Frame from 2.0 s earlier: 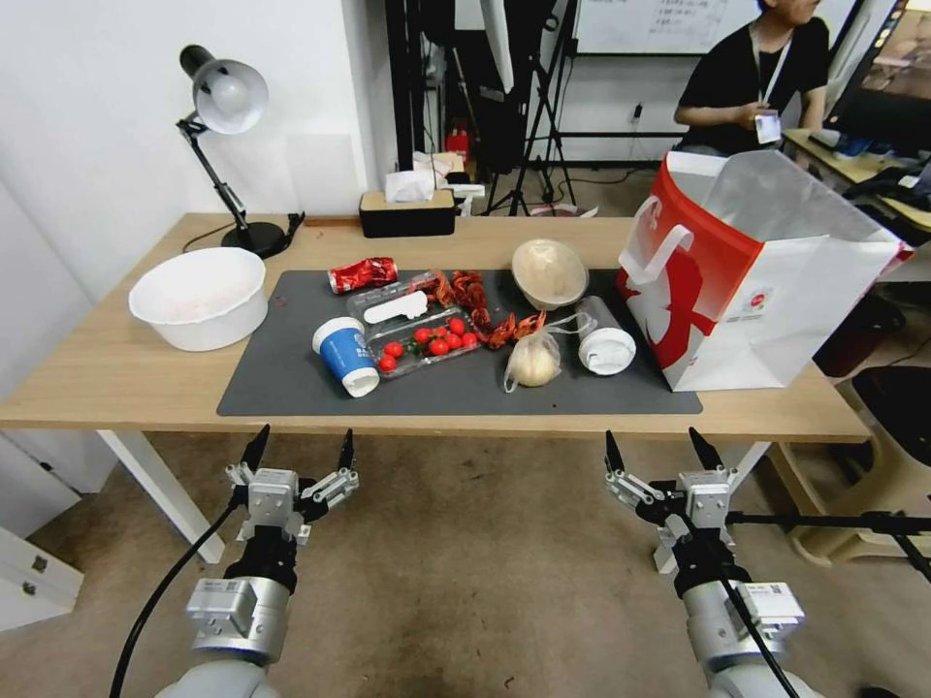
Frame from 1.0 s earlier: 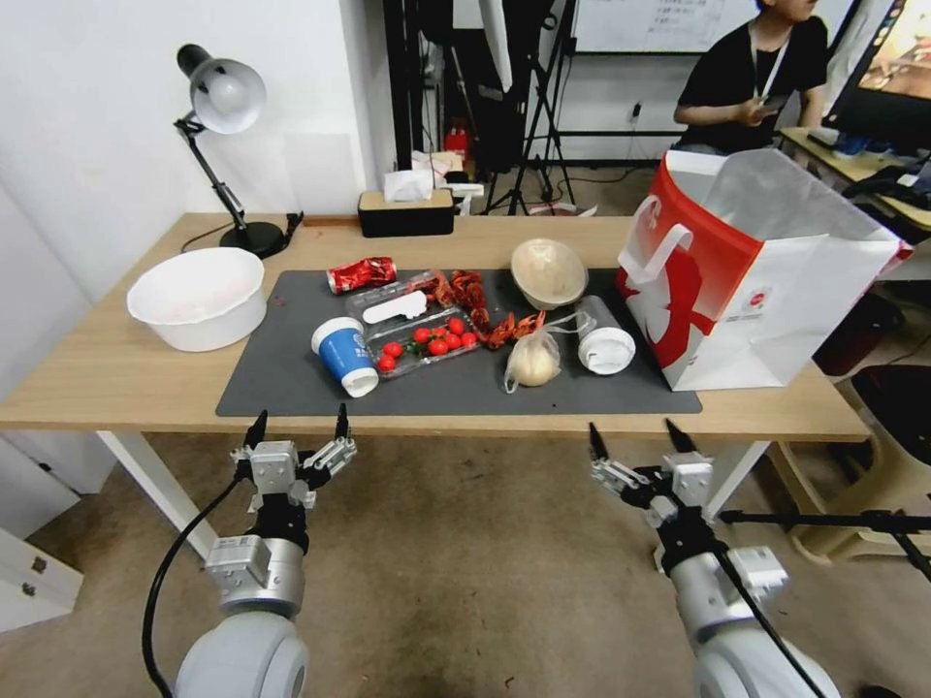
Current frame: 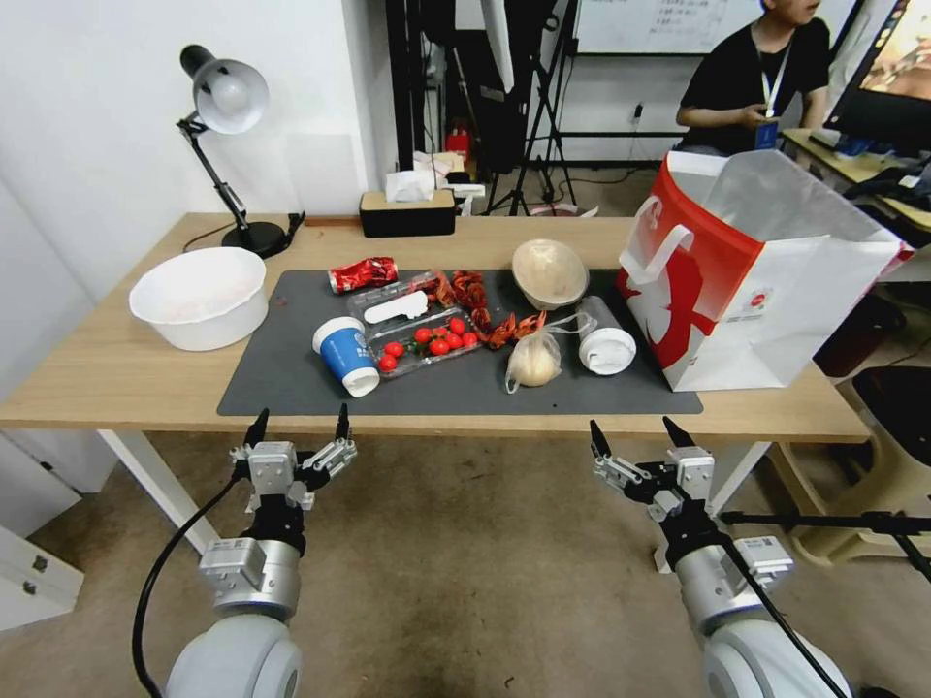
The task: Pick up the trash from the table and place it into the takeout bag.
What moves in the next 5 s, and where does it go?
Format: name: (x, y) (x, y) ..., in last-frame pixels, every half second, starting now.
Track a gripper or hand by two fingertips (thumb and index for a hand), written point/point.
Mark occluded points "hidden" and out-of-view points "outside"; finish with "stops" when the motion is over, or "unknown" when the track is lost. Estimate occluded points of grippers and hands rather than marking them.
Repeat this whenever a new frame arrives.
clear plastic cup with white lid: (601, 336) (601, 336) (601, 336) (601, 336) (601, 336) (601, 336) (599, 331) (596, 326) (601, 306) (653, 245) (724, 164)
hand on the left: (765, 106)/(770, 118) (764, 105)/(768, 115) (758, 118)/(757, 129) (633, 179)/(626, 188) (611, 201)/(602, 208) (634, 208)/(626, 215) outside outside outside outside outside
hand on the right: (800, 134)/(800, 145) (800, 134)/(800, 145) (803, 134)/(803, 145) (796, 135)/(796, 147) (789, 144)/(792, 155) (786, 150)/(790, 161) (761, 143)/(756, 154) (735, 135)/(720, 147) (742, 131)/(731, 141) (771, 137)/(759, 144) outside
robot's left gripper: (269, 411)/(344, 406) (270, 411)/(345, 406) (276, 414)/(350, 411) (281, 418)/(354, 416) (284, 420)/(356, 418) (284, 422)/(356, 420) (285, 422)/(357, 421) (284, 422)/(355, 421) (283, 419)/(355, 417) (275, 417)/(349, 414) (275, 418)/(349, 415)
robot's right gripper: (665, 416)/(594, 419) (665, 417)/(595, 421) (663, 419)/(593, 423) (658, 355)/(591, 358) (656, 327)/(594, 324) (651, 342)/(591, 336) (643, 341)/(599, 336) (635, 348)/(597, 342) (643, 336)/(598, 336) (677, 281)/(626, 283) (813, 178)/(758, 171)

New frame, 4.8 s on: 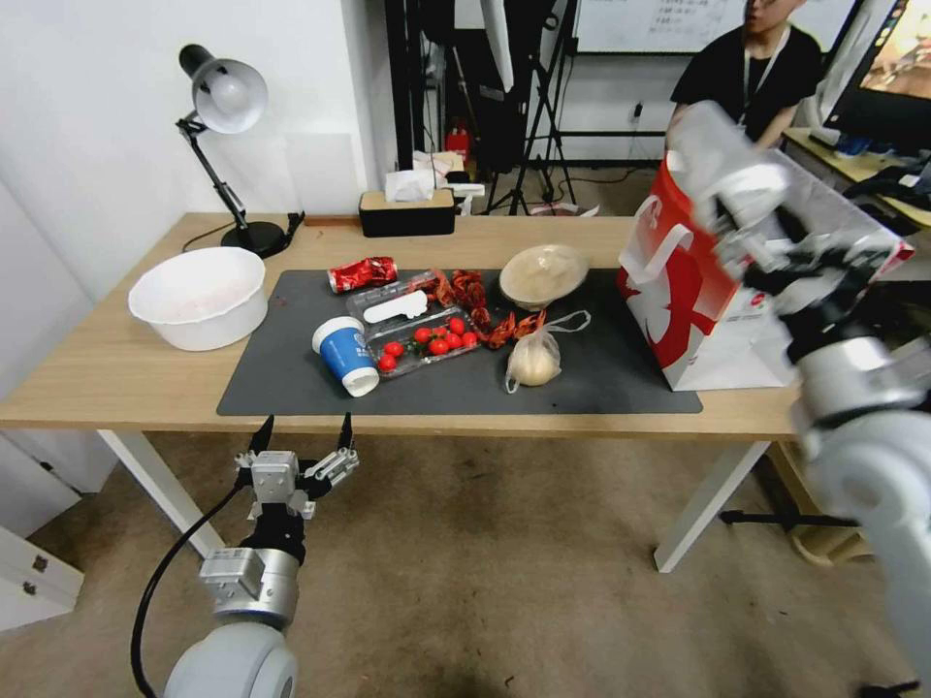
red paper tub: hidden hidden hidden hidden hidden hidden (425, 170) (425, 158) (425, 144) (499, 131) (591, 119)
hand on the left: outside outside (632, 111)/(623, 125) (558, 128)/(545, 140) (458, 153)/(442, 159) (441, 161)/(426, 163) (436, 156)/(422, 155) (437, 144)/(426, 139) (439, 131)/(432, 121) (499, 106)/(497, 102) (573, 79)/(576, 82)
hand on the right: outside outside (706, 133)/(707, 147) (709, 148)/(711, 160) (689, 129)/(689, 143) (660, 118)/(657, 132) (655, 119)/(652, 132) (655, 127)/(655, 140) (656, 136)/(658, 149) (666, 121)/(672, 133) (679, 99)/(688, 111)
robot's right gripper: (771, 205)/(717, 200) (861, 150)/(798, 137) (859, 178)/(781, 162) (746, 232)/(675, 226) (710, 369)/(639, 369) (689, 425)/(622, 423) (679, 429)/(614, 427) (648, 420)/(584, 421) (610, 380)/(549, 384) (583, 359)/(524, 363) (582, 345)/(523, 347)

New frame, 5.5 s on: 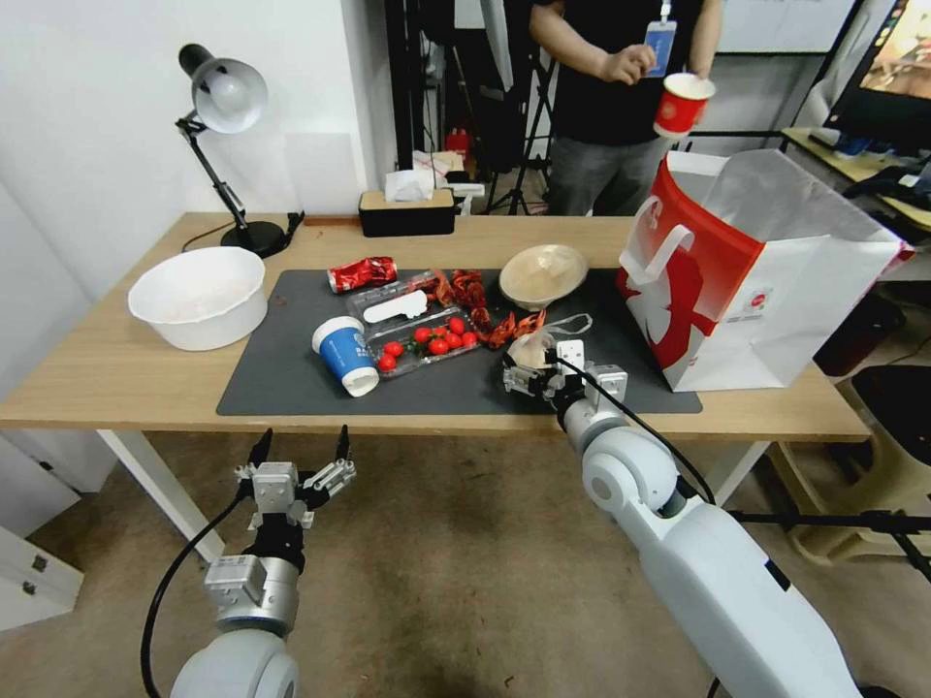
bun in clear plastic bag: (535, 353) (535, 353) (538, 351) (587, 307) (665, 234) (743, 161) (793, 154) hidden hidden hidden hidden
red paper tub: (684, 106) (793, 21) hidden hidden hidden hidden hidden hidden hidden hidden hidden
hand on the left: (647, 52)/(655, 63) (674, 55)/(681, 64) (674, 58)/(680, 68) (671, 58)/(677, 68) (672, 56)/(678, 66) (672, 54)/(679, 64) (657, 61)/(664, 72) (645, 71)/(652, 82) (643, 70)/(650, 83) (639, 70)/(647, 83) (642, 60)/(647, 82)
hand on the right: (692, 77)/(704, 89) (764, 19)/(769, 38) outside outside outside outside outside outside outside outside outside
robot's right gripper: (560, 348)/(504, 352) (556, 353)/(502, 356) (542, 355)/(512, 356) (538, 350)/(530, 351) (580, 299)/(573, 300) (725, 155)/(717, 155) (790, 153)/(769, 151) (808, 168)/(744, 164) (807, 184)/(727, 179) (786, 164)/(707, 162) (715, 226)/(638, 233)

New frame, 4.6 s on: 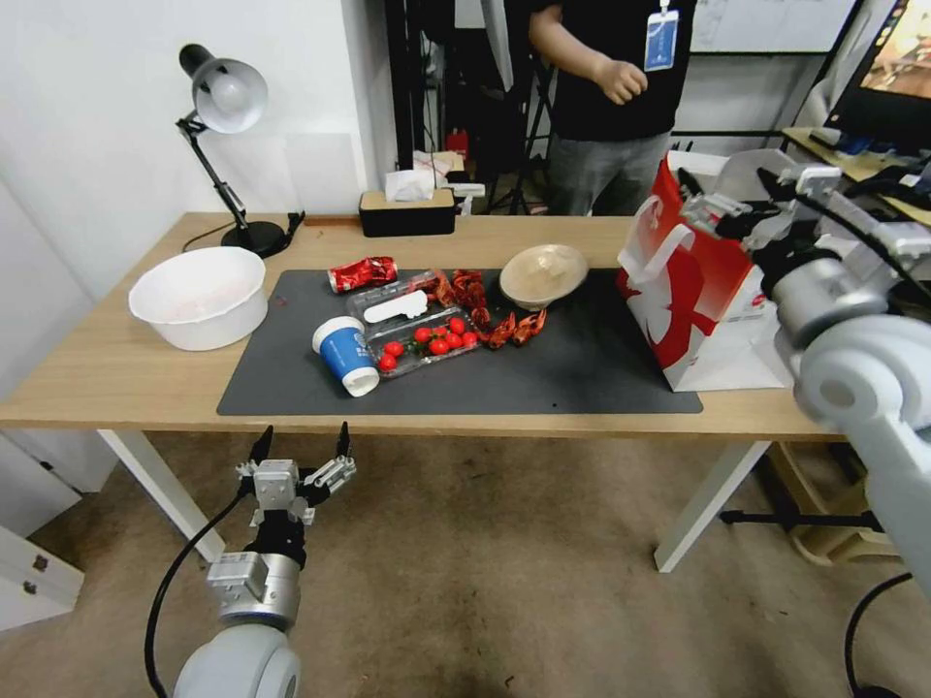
red paper tub: hidden hidden hidden (675, 62) (688, 42) (707, 16) (695, 44) (695, 53) (719, 45) (794, 9) hidden
hand on the left: (639, 70)/(646, 83) (643, 57)/(647, 82) (647, 45)/(648, 82) (652, 32)/(653, 78) (663, 19)/(673, 59) (698, 5)/(697, 35) (698, 17)/(693, 35) (699, 19)/(691, 35) (716, 19)/(708, 33) (768, 9)/(774, 25) (750, 58)/(754, 74)
hand on the right: outside outside outside (700, 41)/(704, 69) (714, 23)/(717, 49) (730, 9)/(736, 23) (717, 19)/(731, 36) (716, 21)/(732, 38) (723, 20)/(739, 36) outside outside
robot's right gripper: (771, 163)/(692, 162) (712, 246)/(634, 253) (692, 366)/(620, 366) (678, 422)/(611, 418) (674, 426)/(607, 422) (667, 424)/(602, 419) (656, 371)/(594, 363) (614, 337)/(555, 335) (588, 312)/(536, 301) (591, 301)/(542, 281) (585, 294)/(540, 270)

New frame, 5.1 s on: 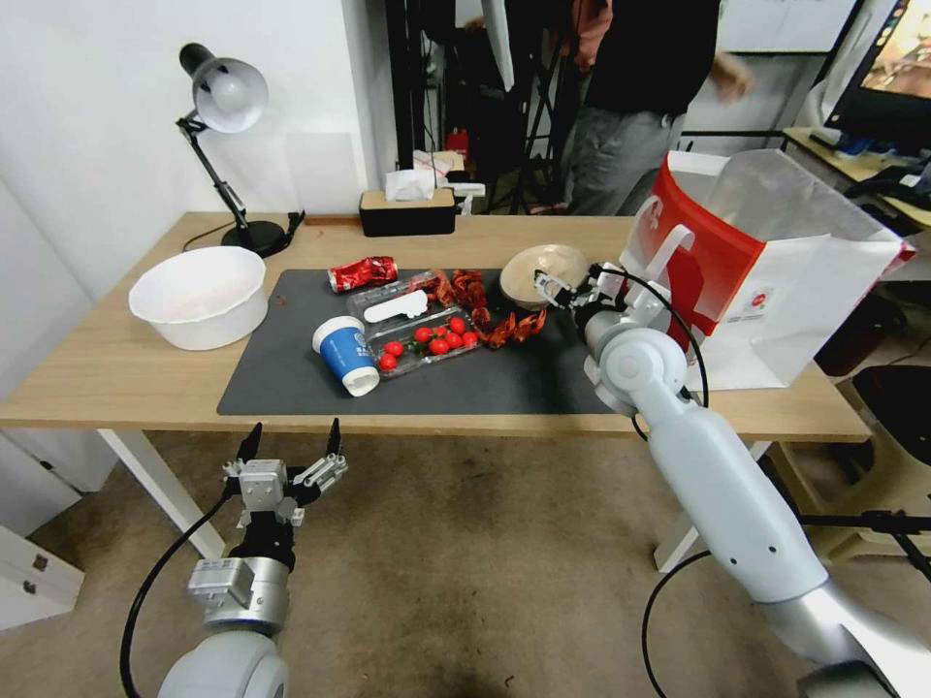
beige paper bowl: (543, 276) (543, 276) (543, 276) (543, 276) (543, 276) (543, 276) (547, 277) (551, 278) (554, 278) (557, 270) (559, 233)
red paper tub: hidden hidden hidden hidden hidden (838, 9) (781, 45) (723, 81) (707, 81) (694, 83) (695, 89)
hand on the left: (743, 71)/(746, 87) outside outside outside outside outside outside (730, 65)/(713, 79) (714, 70)/(701, 80) (706, 77)/(691, 80) (704, 83)/(689, 81)
robot's right gripper: (584, 294)/(539, 269) (584, 292)/(540, 267) (591, 294)/(549, 266) (589, 303)/(549, 276) (583, 300)/(543, 272) (573, 300)/(535, 273) (563, 298)/(544, 284) (557, 291)/(556, 290) (560, 291)/(560, 291) (568, 286)/(568, 286) (571, 236)/(571, 236)

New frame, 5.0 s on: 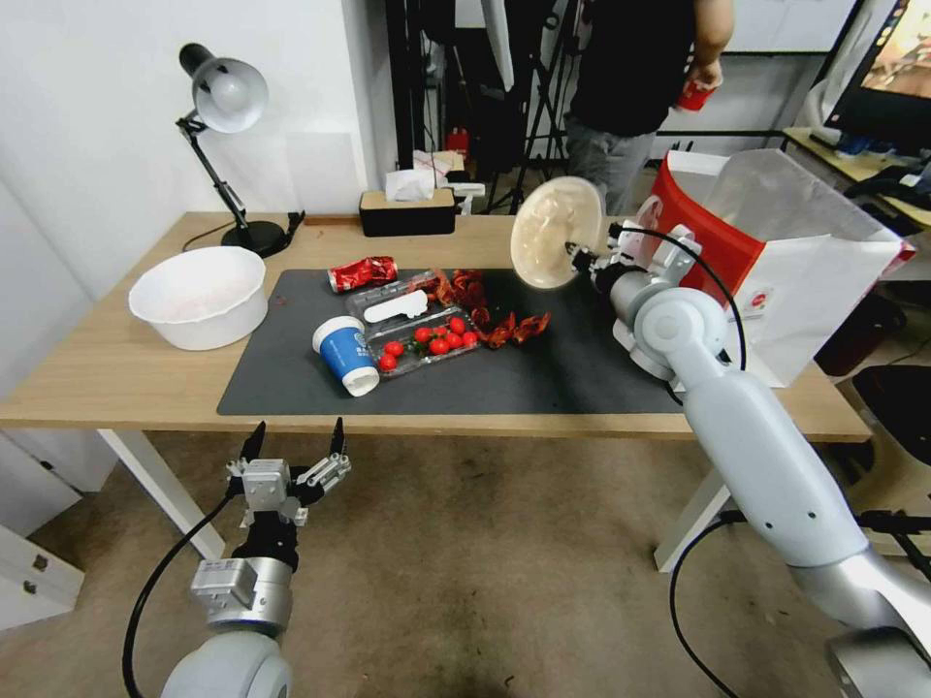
beige paper bowl: (559, 233) (598, 187) (702, 119) (791, 71) hidden hidden hidden hidden hidden hidden hidden
red paper tub: (695, 89) (695, 92) hidden (688, 90) (687, 91) (687, 92) (689, 90) (685, 92) (681, 93) (678, 126) (676, 151)
hand on the left: (704, 83)/(689, 81) (704, 86)/(689, 83) outside (701, 80)/(706, 95) (700, 80)/(706, 95) (698, 80)/(706, 96) (700, 79)/(706, 95) (697, 80)/(703, 96) (692, 85)/(695, 100) (677, 120)/(684, 131) (666, 144)/(675, 153)
robot's left gripper: (267, 424)/(341, 420) (266, 424)/(340, 420) (270, 429)/(344, 425) (269, 430)/(342, 425) (269, 429)/(343, 424) (269, 429)/(343, 424) (268, 431)/(342, 426) (267, 433)/(341, 427) (270, 428)/(342, 423) (273, 413)/(344, 408) (276, 361)/(341, 354)
robot's right gripper: (571, 236)/(571, 236) (607, 201)/(607, 201) (736, 112)/(736, 112) (838, 79)/(838, 79) (870, 105)/(819, 110) (838, 124)/(741, 129) (736, 213)/(659, 214) (708, 335)/(639, 333) (681, 407)/(617, 405) (693, 429)/(628, 422) (698, 435)/(628, 429)

